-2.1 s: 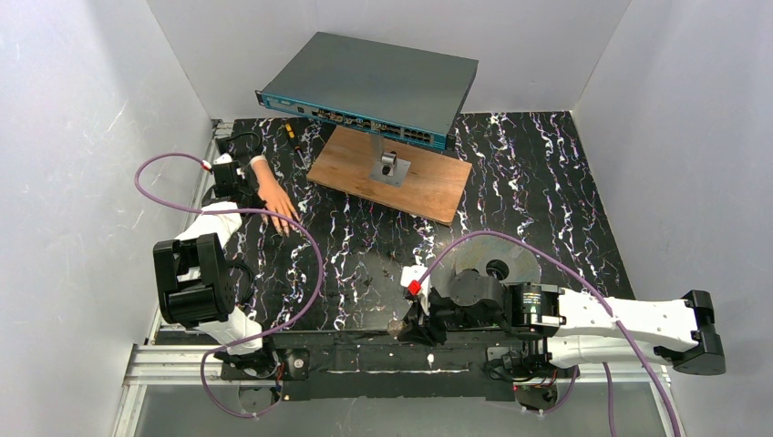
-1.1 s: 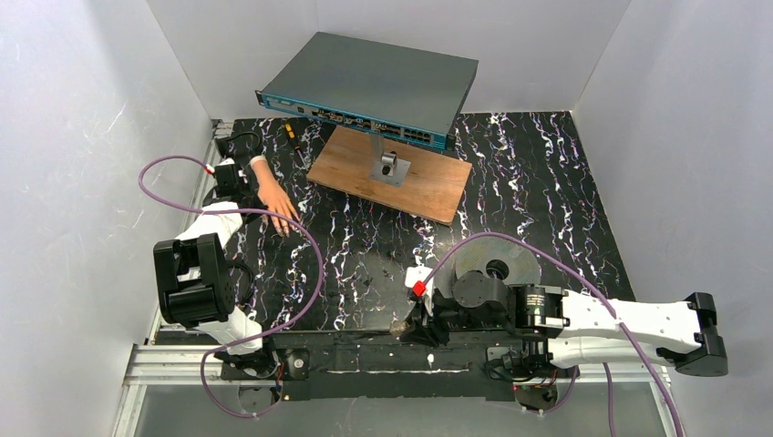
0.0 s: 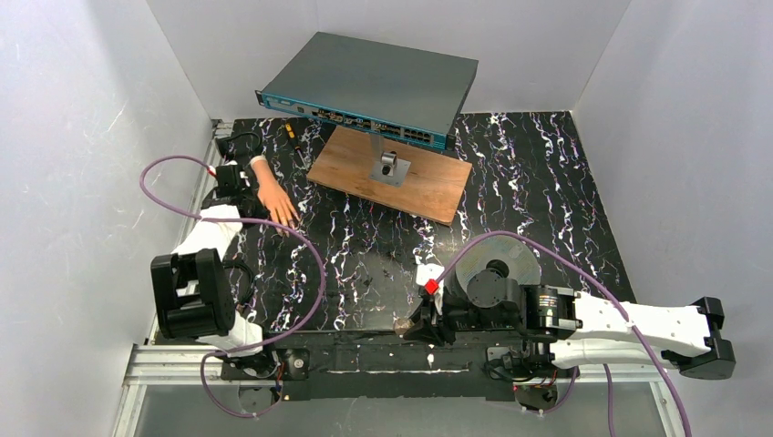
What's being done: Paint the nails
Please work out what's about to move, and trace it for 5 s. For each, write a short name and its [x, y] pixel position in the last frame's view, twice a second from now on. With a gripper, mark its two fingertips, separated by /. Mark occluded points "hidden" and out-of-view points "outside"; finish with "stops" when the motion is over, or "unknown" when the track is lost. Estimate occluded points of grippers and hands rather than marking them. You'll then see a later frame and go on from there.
nail polish bottle: [402, 326] [400, 320] [396, 311] [391, 298] [387, 289] [388, 285] [380, 293] [371, 292] [366, 292] stops
white polish brush cap: hidden hidden hidden hidden hidden [337, 258] [341, 265] [344, 269] [346, 273] stops
left gripper: [267, 214]/[263, 205] [255, 219]/[252, 211] [263, 235]/[261, 227] [296, 249]/[294, 241] [321, 256]/[318, 249] [335, 263]/[332, 256] [343, 271]/[339, 263] [346, 275]/[342, 267] [348, 279]/[344, 270] stops
right gripper: [402, 336]/[408, 319] [399, 329]/[406, 313] [395, 321]/[404, 304] [389, 307]/[398, 292] [384, 299]/[394, 284] [385, 295]/[395, 279] [378, 305]/[386, 287] [371, 305]/[378, 286] [366, 304]/[373, 286] stops

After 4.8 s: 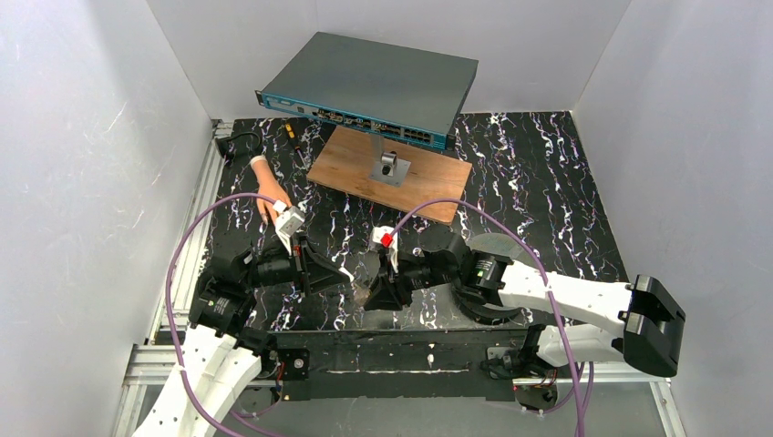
white polish brush cap: [347, 275] [349, 278] [350, 278] [352, 281] [354, 285] [356, 291] [355, 292] [350, 284] [348, 273] stops
left gripper: [349, 281]/[345, 273] [351, 285]/[348, 276] [352, 286]/[349, 277] [354, 287]/[350, 279] [357, 292]/[353, 283] [359, 298]/[355, 289] [358, 302]/[353, 290] [351, 306]/[343, 276] [345, 285]/[338, 266] [350, 279]/[345, 269] [351, 278]/[345, 269]
right gripper: [365, 307]/[371, 287] [364, 305]/[370, 287] [364, 306]/[369, 287] [363, 306]/[368, 287] [363, 307]/[368, 289] [366, 314]/[370, 296] [366, 316]/[369, 298] [359, 305]/[364, 288] [355, 296]/[361, 279] stops

